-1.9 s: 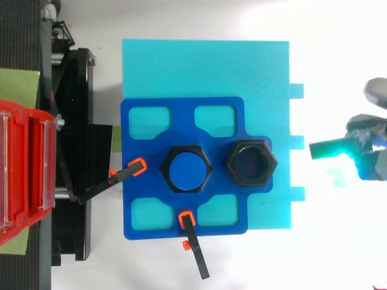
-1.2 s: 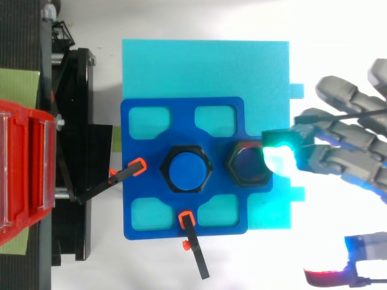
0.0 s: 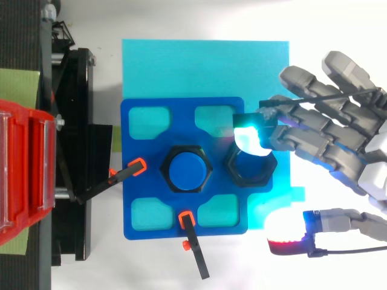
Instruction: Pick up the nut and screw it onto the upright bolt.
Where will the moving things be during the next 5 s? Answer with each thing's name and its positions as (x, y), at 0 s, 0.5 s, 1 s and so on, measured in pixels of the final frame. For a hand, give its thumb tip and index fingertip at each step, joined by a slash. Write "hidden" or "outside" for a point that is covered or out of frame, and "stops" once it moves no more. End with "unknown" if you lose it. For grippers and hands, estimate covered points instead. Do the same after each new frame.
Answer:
black hexagonal nut: (251, 163) (251, 163) (251, 163) (251, 163) (251, 163) (251, 163) (251, 163) (251, 163) (251, 163) (252, 164) (252, 174)
five-fingered robot hand: (271, 227)/(239, 140) (273, 199)/(254, 100) (280, 196)/(269, 97) (275, 205)/(271, 103) (264, 210)/(262, 109) (255, 214)/(251, 118) (251, 210)/(248, 116) (251, 212)/(246, 119) (250, 215)/(243, 124) (251, 217)/(243, 128) (250, 214)/(250, 138)

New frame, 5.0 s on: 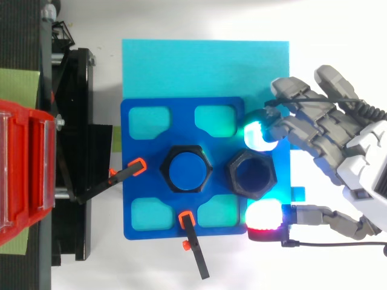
black hexagonal nut: (252, 174) (252, 175) (257, 175) (277, 167) (240, 184) (193, 192) (190, 177) (188, 169) (187, 170) (187, 175) (188, 175)
five-fingered robot hand: (250, 214)/(250, 138) (249, 214)/(252, 139) (256, 215)/(256, 139) (278, 213)/(274, 125) (248, 235)/(233, 135) (205, 241)/(182, 148) (201, 223)/(180, 135) (199, 214)/(180, 129) (198, 214)/(178, 130) (200, 218)/(177, 135) (204, 213)/(177, 137)

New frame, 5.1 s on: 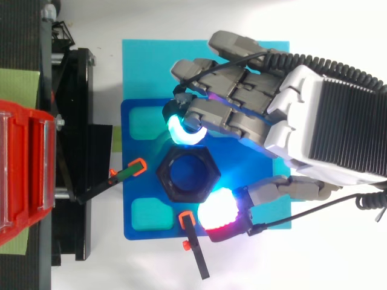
five-fingered robot hand: (204, 211)/(178, 135) (210, 202)/(171, 119) (212, 212)/(157, 118) (212, 234)/(138, 127) (209, 274)/(119, 155) (192, 280)/(119, 184) (191, 264)/(130, 180) (192, 242)/(140, 163) (196, 213)/(161, 145) (196, 192)/(174, 132) (192, 196)/(141, 120)

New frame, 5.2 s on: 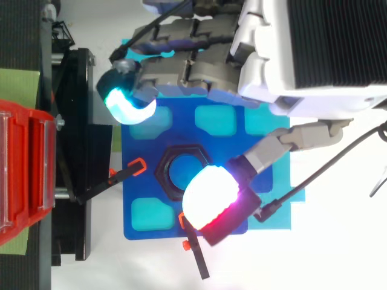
five-fingered robot hand: (190, 202)/(117, 115) (185, 229)/(119, 146) (185, 239)/(126, 162) (192, 223)/(141, 152) (195, 202)/(158, 141) (198, 183)/(177, 129) (195, 190)/(155, 124) (190, 211)/(133, 134) (186, 235)/(130, 157) (191, 223)/(138, 154) (197, 210)/(150, 150)

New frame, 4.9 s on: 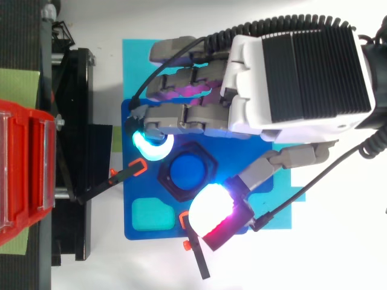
five-fingered robot hand: (195, 214)/(145, 152) (203, 194)/(174, 140) (200, 185)/(188, 124) (197, 205)/(157, 137) (194, 225)/(125, 149) (194, 233)/(120, 155) (196, 236)/(127, 161) (196, 239)/(135, 166) (200, 225)/(147, 155) (208, 199)/(178, 141) (204, 215)/(148, 148)

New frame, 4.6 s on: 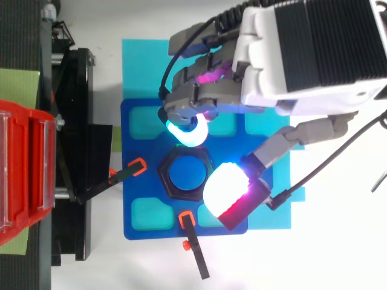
five-fingered robot hand: (210, 194)/(186, 138) (202, 221)/(139, 150) (197, 250)/(112, 171) (200, 262)/(117, 185) (206, 258)/(128, 185) (213, 243)/(139, 171) (215, 228)/(151, 158) (219, 211)/(168, 146) (223, 201)/(185, 139) (218, 213)/(150, 140) (220, 250)/(114, 173)

